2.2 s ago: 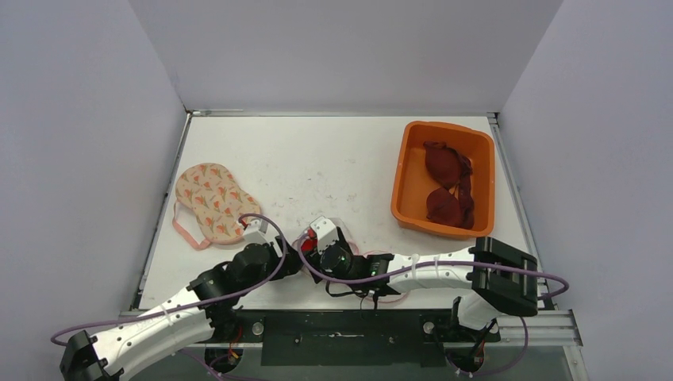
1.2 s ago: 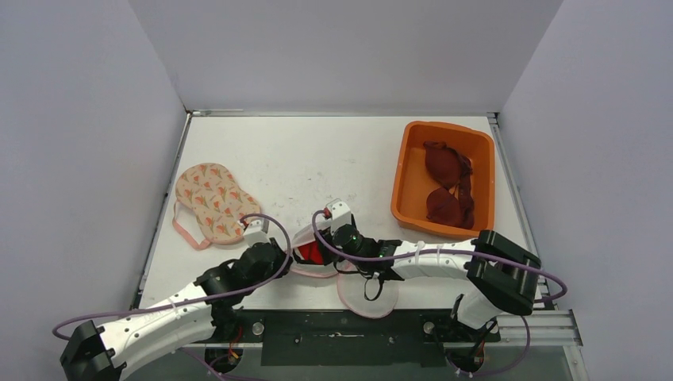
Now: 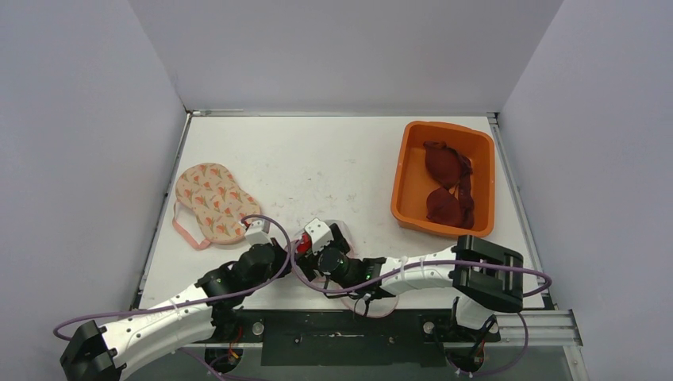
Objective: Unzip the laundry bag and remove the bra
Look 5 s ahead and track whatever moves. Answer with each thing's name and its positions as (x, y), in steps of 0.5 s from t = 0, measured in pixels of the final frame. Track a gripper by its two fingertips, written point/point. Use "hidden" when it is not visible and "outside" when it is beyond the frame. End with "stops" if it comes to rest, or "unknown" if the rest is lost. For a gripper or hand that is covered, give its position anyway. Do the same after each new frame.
white mesh laundry bag with pink trim: (343, 268) (343, 264) (343, 260) (343, 260) (343, 259) (343, 258) (343, 257) (343, 267) (344, 276) (345, 285) (345, 291)
red bra with black trim: (314, 246) (320, 246) (325, 245) (325, 245) (325, 245) (324, 243) (323, 243) (319, 248) (318, 252) (323, 252) (326, 254)
robot's left gripper: (293, 257)/(294, 257) (293, 256)/(294, 256) (293, 255)/(294, 255) (293, 256)/(294, 256) (293, 256)/(294, 256) (293, 254)/(294, 254) (294, 254)/(295, 254) (293, 254)/(295, 254) (293, 246)/(294, 246) (291, 246)/(307, 242) (301, 250)/(310, 248)
robot's right gripper: (302, 258)/(324, 239) (304, 259)/(326, 240) (312, 248)/(319, 242) (312, 249)/(321, 242) (304, 256)/(321, 240) (305, 249)/(320, 237) (309, 244)/(314, 240) (312, 244)/(315, 241) (315, 261)/(318, 258) (325, 260)/(327, 257) (329, 261)/(331, 258)

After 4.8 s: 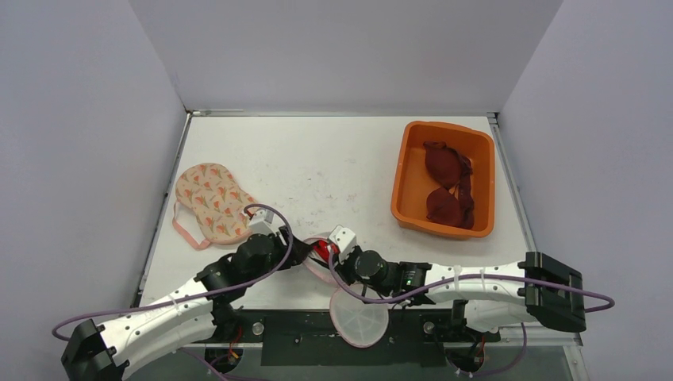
white mesh laundry bag with pink trim: (345, 290) (346, 293) (347, 295) (348, 295) (348, 295) (348, 295) (349, 294) (349, 290) (350, 281) stops
red bra with black trim: (326, 253) (326, 257) (326, 260) (326, 259) (326, 258) (326, 256) (328, 251) (331, 238) (334, 231) (338, 223) (351, 216)
robot's left gripper: (298, 249)/(310, 246) (306, 250)/(309, 249) (309, 250)/(310, 250) (309, 250)/(310, 250) (309, 250)/(310, 250) (309, 250)/(310, 250) (308, 248)/(310, 248) (308, 244)/(309, 243) (308, 233)/(309, 233) (302, 235)/(311, 231) (299, 243)/(312, 239)
robot's right gripper: (329, 260)/(331, 257) (326, 266)/(328, 263) (326, 272)/(338, 256) (314, 267)/(330, 247) (314, 272)/(330, 252) (321, 264)/(324, 260) (320, 272)/(323, 268) (331, 247)/(334, 243) (342, 217)/(346, 214) (336, 232)/(339, 229) (329, 243)/(342, 233)

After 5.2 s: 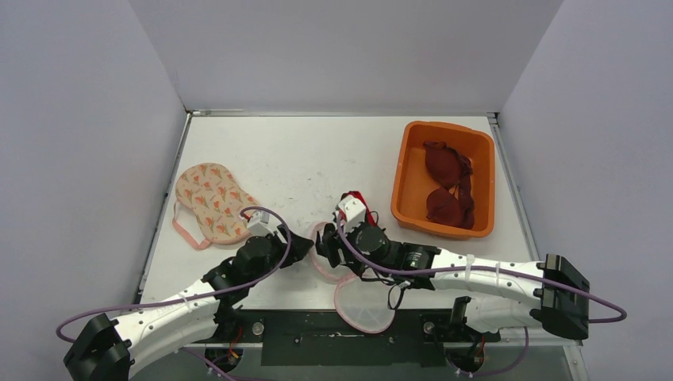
white mesh laundry bag with pink trim: (350, 278) (350, 278) (351, 278) (342, 277) (333, 276) (326, 275) stops
red bra with black trim: (357, 213) (371, 213) (368, 217) (358, 216) (348, 216) (342, 216) (343, 217) (344, 217) (344, 217) (344, 220) (349, 219)
white bra with black straps: (339, 252) (342, 249) (346, 246) (337, 246) (327, 245) stops
robot's left gripper: (299, 245)/(311, 241) (299, 246)/(312, 241) (310, 223)/(330, 222) (315, 246)/(336, 249) (289, 251)/(306, 250) (295, 236)/(318, 234) (320, 222)/(337, 220) (323, 221)/(335, 219) (324, 221)/(332, 219) (327, 223)/(334, 221) (321, 219)/(337, 214)
robot's right gripper: (322, 244)/(342, 227) (340, 214)/(366, 203) (365, 210)/(393, 206) (368, 232)/(395, 231) (364, 233)/(390, 233) (352, 218)/(379, 216) (347, 195)/(373, 195) (345, 196)/(370, 197) (339, 200)/(361, 202) (342, 208)/(347, 209) (346, 196)/(349, 196)

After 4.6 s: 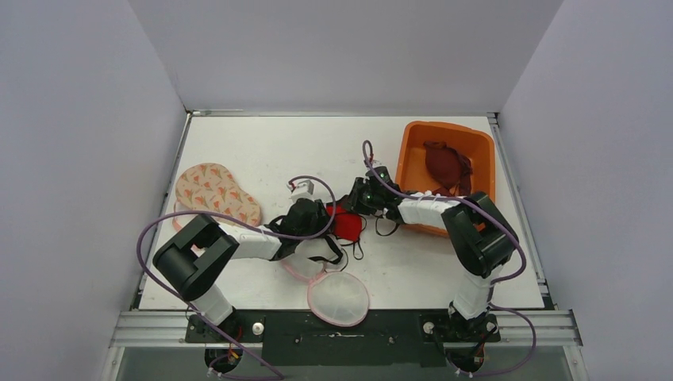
red bra with black trim: (344, 221) (350, 218) (356, 216) (353, 226) (351, 235) (349, 244) (349, 234) (346, 199) (332, 191) stops
white bra with black straps: (320, 246) (326, 246) (332, 245) (334, 248) (335, 253) (336, 258) (338, 258) (344, 253) stops
robot's left gripper: (327, 223)/(334, 221) (318, 219)/(335, 213) (298, 216)/(319, 203) (309, 211)/(327, 213) (319, 201)/(333, 230) (337, 224)/(341, 246) (341, 238)/(342, 240) (335, 205)/(336, 207) stops
robot's right gripper: (343, 208)/(346, 208) (345, 196)/(349, 195) (349, 204)/(352, 201) (341, 219)/(343, 215) (341, 234)/(343, 230) (340, 237)/(342, 233) (341, 238)/(361, 211) (353, 206)/(379, 193) (357, 185)/(379, 189) (337, 198)/(356, 206) (333, 196)/(342, 201)

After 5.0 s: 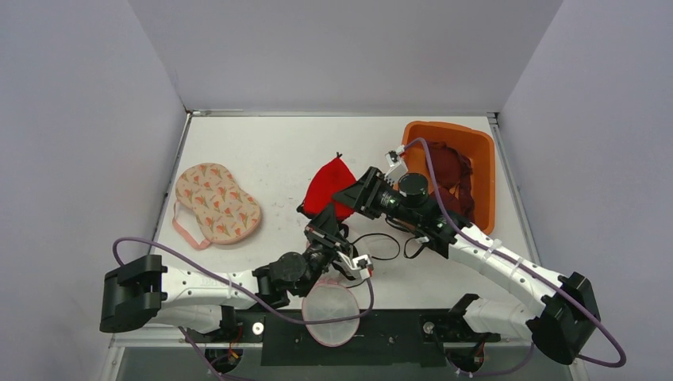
red bra with black trim: (329, 189) (374, 175) (419, 161) (453, 155) (437, 186) (435, 197) (435, 200) (435, 201) (437, 201) stops
robot's left gripper: (333, 203)/(333, 205) (327, 199)/(338, 220) (320, 207)/(349, 234) (289, 222)/(320, 224) (285, 231)/(313, 229) (284, 235)/(312, 231) (279, 236)/(308, 232) (283, 238)/(311, 235) (279, 241)/(308, 238) (292, 241)/(319, 239) (320, 244)/(335, 244)
robot's right gripper: (333, 196)/(342, 201) (358, 189)/(361, 189) (429, 152)/(432, 154) (453, 168)/(456, 171) (437, 193)/(440, 195) (430, 191)/(449, 208) (429, 172)/(444, 182) (431, 198)/(438, 203) (420, 185)/(441, 198) (360, 211)/(384, 208) (366, 246)/(389, 247)

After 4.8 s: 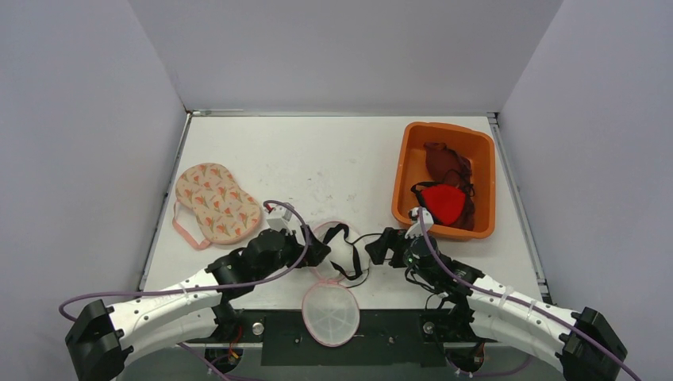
white bra with black straps: (345, 252) (343, 252) (342, 252) (340, 252) (339, 252) (338, 252) (340, 248) (344, 253) (338, 246) (367, 181) (466, 145)
robot's left gripper: (308, 247)/(329, 247) (337, 249)/(339, 249) (326, 252)/(327, 252) (324, 250)/(325, 250) (324, 251)/(325, 250) (324, 250)/(325, 250) (314, 247)/(324, 245) (296, 242)/(317, 239) (296, 240)/(317, 237) (291, 241)/(312, 236) (273, 227)/(294, 219)
robot's right gripper: (366, 247)/(390, 246) (363, 246)/(385, 247) (358, 249)/(378, 248) (351, 253)/(367, 251) (345, 254)/(356, 252) (344, 252)/(349, 251) (346, 246)/(348, 245) (347, 255)/(348, 254) (345, 247)/(346, 246) (372, 185)/(374, 183) (437, 151)/(441, 151)

